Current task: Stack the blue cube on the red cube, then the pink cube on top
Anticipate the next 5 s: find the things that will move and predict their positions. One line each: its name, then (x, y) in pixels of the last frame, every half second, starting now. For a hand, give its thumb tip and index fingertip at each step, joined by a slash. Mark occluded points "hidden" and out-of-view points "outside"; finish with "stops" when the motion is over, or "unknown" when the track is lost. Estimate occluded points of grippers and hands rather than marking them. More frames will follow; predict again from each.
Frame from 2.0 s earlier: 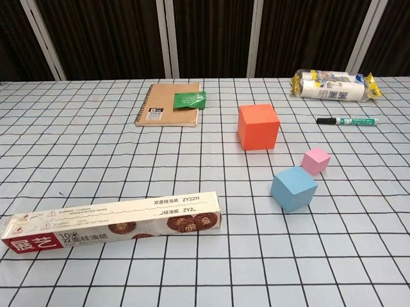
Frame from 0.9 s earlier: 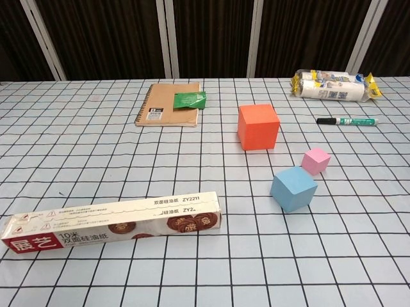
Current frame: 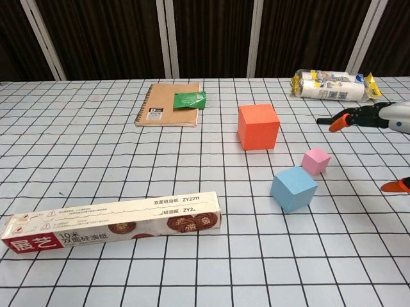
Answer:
blue cube: (293, 189) (293, 189) (293, 189) (293, 189) (294, 189) (296, 188) (312, 158) (323, 106) (293, 87) (267, 88) (264, 89)
robot hand with orange fingertips: (382, 188)/(331, 130) (355, 197)/(309, 148) (327, 203)/(288, 163) (309, 203)/(279, 170) (305, 202)/(280, 174) (304, 199)/(282, 173) (319, 167)/(298, 142) (328, 112)/(310, 88) (295, 90)/(281, 69) (267, 91)/(256, 72) (264, 92)/(255, 74)

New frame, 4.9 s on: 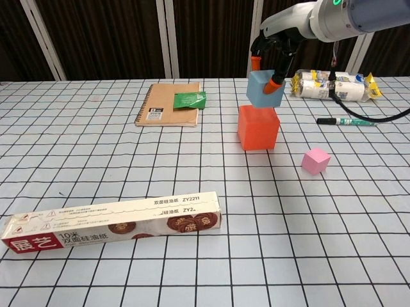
blue cube: (266, 88) (259, 91) (258, 93) (264, 97) (260, 100) (257, 101) (254, 100) (254, 100) (255, 101) (257, 102) (258, 102)
robot hand with orange fingertips: (265, 91)/(256, 74) (258, 94)/(250, 76) (255, 95)/(249, 78) (262, 100)/(256, 82) (258, 103)/(252, 85) (254, 104)/(249, 86) (252, 102)/(246, 85) (251, 103)/(246, 85) (252, 104)/(247, 86) (254, 104)/(249, 86) (256, 104)/(250, 86)

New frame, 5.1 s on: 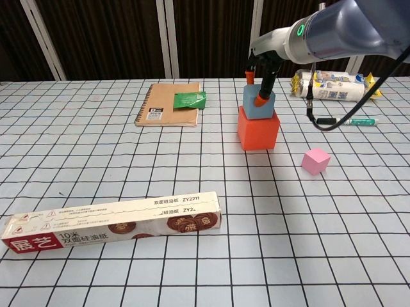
robot hand with orange fingertips: (256, 104)/(250, 86) (256, 105)/(250, 87) (255, 105)/(249, 87) (257, 102)/(247, 84) (257, 102)/(247, 84) (258, 103)/(248, 86) (258, 102)/(250, 86) (260, 102)/(252, 86) (263, 103)/(254, 87) (263, 104)/(254, 88) (264, 107)/(253, 87)

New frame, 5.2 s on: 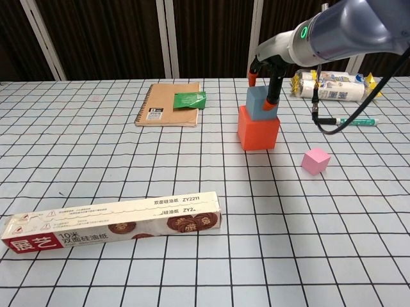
pink cube: (316, 161) (316, 161) (316, 161) (316, 161) (316, 161) (316, 161) (316, 162) (316, 162) (316, 162) (320, 145) (325, 101)
robot hand with orange fingertips: (265, 109)/(252, 86) (275, 109)/(257, 81) (334, 108)/(311, 79) (350, 133)/(325, 107) (341, 156)/(316, 132) (334, 171)/(311, 149) (322, 171)/(306, 154) (320, 168)/(305, 152) (321, 167)/(308, 153) (324, 149)/(313, 135) (327, 104)/(319, 89)

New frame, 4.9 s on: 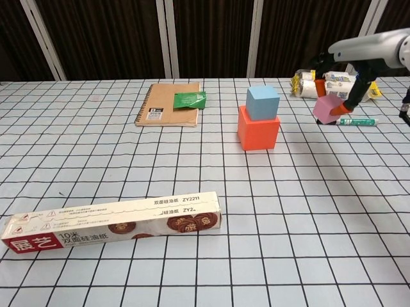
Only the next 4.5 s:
pink cube: (329, 109) (307, 74) (275, 71) (266, 76) (266, 80) (266, 82) stops
robot hand with orange fingertips: (331, 113)/(322, 98) (307, 77)/(301, 62) (272, 73)/(270, 60) (264, 78)/(261, 65) (264, 81)/(261, 68) (263, 84)/(261, 71) (263, 85)/(260, 72) (263, 86)/(257, 72) (265, 88)/(256, 71) (304, 75)/(283, 42)

